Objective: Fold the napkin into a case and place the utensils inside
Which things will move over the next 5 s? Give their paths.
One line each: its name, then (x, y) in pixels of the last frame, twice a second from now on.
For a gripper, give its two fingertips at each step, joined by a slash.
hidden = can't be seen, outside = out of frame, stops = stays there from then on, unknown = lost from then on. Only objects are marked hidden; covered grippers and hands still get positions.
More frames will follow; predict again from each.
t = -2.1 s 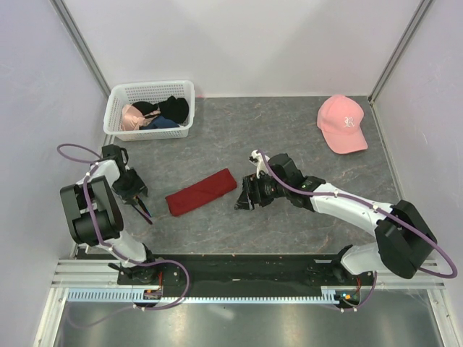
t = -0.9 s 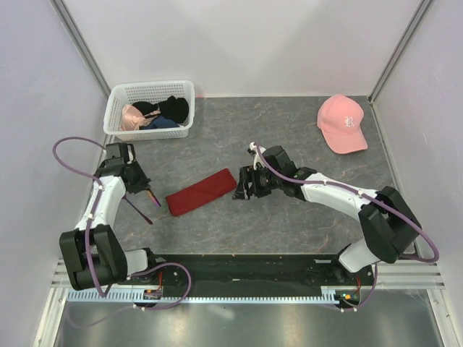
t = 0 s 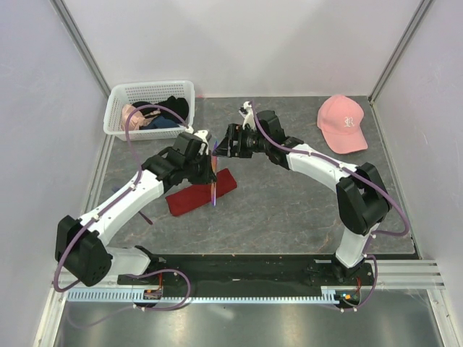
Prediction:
iridescent knife: (214, 173) (228, 179) (241, 168) (233, 170) (232, 168) (234, 168) (234, 169) (236, 166) (235, 166) (232, 163) (222, 161)
robot's left gripper: (215, 179)/(215, 179) (222, 183)/(229, 184) (236, 191)/(242, 191) (229, 190)/(230, 190) (226, 187)/(226, 187) (227, 190)/(227, 190) (225, 192)/(225, 192) (192, 179)/(196, 179) (180, 188)/(180, 188) (173, 192)/(173, 192) (170, 196)/(170, 196)
robot's right gripper: (214, 153)/(227, 154) (223, 160)/(223, 160) (240, 148)/(240, 148) (244, 149)/(256, 154) (241, 151)/(255, 160) (239, 154)/(247, 161) (243, 157)/(243, 157) (244, 158)/(244, 158) (245, 160)/(245, 160) (240, 156)/(240, 156) (231, 151)/(231, 151)

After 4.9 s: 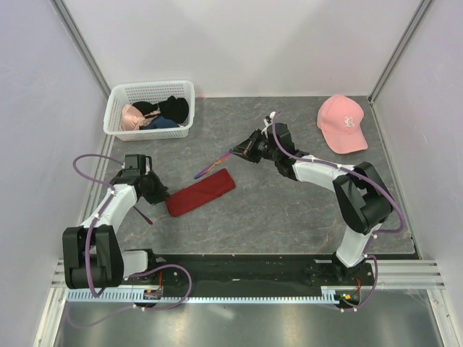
iridescent knife: (222, 158) (221, 170) (223, 171) (222, 173) (219, 177) (217, 180) (214, 182) (207, 189) (205, 191) stops
robot's left gripper: (170, 196)/(170, 196) (170, 199)/(170, 199) (171, 200)/(171, 200) (171, 200)/(171, 200) (171, 200)/(171, 200) (171, 201)/(171, 201) (172, 202)/(172, 202) (171, 200)/(171, 200) (170, 200)/(170, 200) (157, 194)/(166, 186) (128, 199)/(139, 188)
robot's right gripper: (232, 150)/(232, 150) (230, 159)/(230, 159) (234, 162)/(234, 162) (225, 166)/(225, 166) (219, 174)/(219, 174) (214, 179)/(214, 179) (212, 180)/(212, 180) (209, 184)/(213, 188) (207, 183)/(217, 191) (211, 183)/(224, 187) (220, 184)/(234, 178)

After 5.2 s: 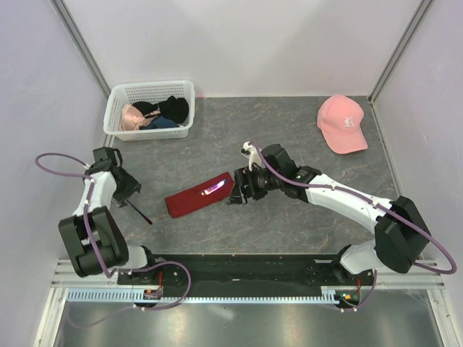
purple fork: (133, 206) (133, 206) (142, 197) (170, 189) (211, 187) (216, 190) (221, 186) (217, 186) (215, 189) (215, 190) (225, 184)
robot's left gripper: (127, 203)/(137, 193) (128, 208)/(134, 202) (132, 200)/(132, 200) (177, 174)/(177, 174) (214, 183)/(214, 183) (219, 186)/(220, 186) (222, 194)/(223, 194) (217, 196)/(217, 196) (213, 200)/(213, 200) (211, 197)/(212, 198) (170, 182)/(170, 182)
robot's right gripper: (228, 201)/(241, 196) (232, 197)/(243, 191) (241, 184)/(254, 181) (237, 177)/(250, 174) (224, 170)/(234, 167) (226, 168)/(226, 168) (234, 163)/(234, 163) (235, 158)/(243, 155) (233, 163)/(238, 161) (230, 166)/(230, 166) (257, 161)/(257, 161)

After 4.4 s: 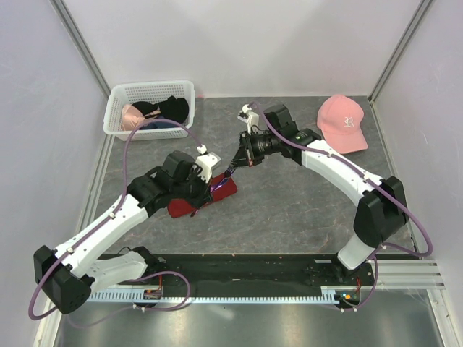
purple fork: (214, 190) (224, 185) (234, 179) (235, 177) (229, 180) (222, 183) (221, 183) (220, 186) (215, 189) (210, 194) (204, 196)
robot's left gripper: (212, 198)/(212, 198) (172, 181)/(172, 181) (170, 202)/(170, 202) (171, 205)/(171, 205) stops
robot's right gripper: (230, 167)/(230, 167) (257, 161)/(257, 161) (255, 162)/(255, 162) (254, 163)/(254, 163) (246, 165)/(246, 165) (239, 170)/(239, 170) (247, 167)/(247, 167) (240, 176)/(240, 176) (232, 181)/(232, 181) (224, 185)/(224, 185) (222, 189)/(223, 189)

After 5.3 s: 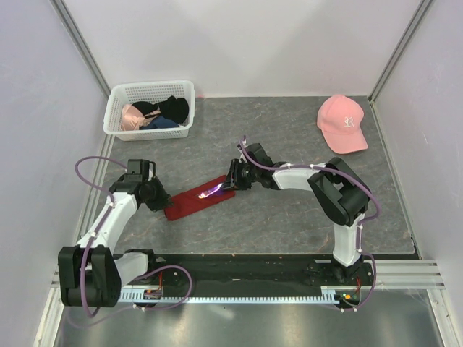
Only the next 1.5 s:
robot's left gripper: (172, 203)/(172, 203) (178, 196)/(179, 195) (203, 193)/(210, 192) (230, 203)/(239, 208)
robot's right gripper: (222, 187)/(226, 188) (228, 186)/(236, 186) (246, 181)/(262, 179) (269, 192)/(289, 191)

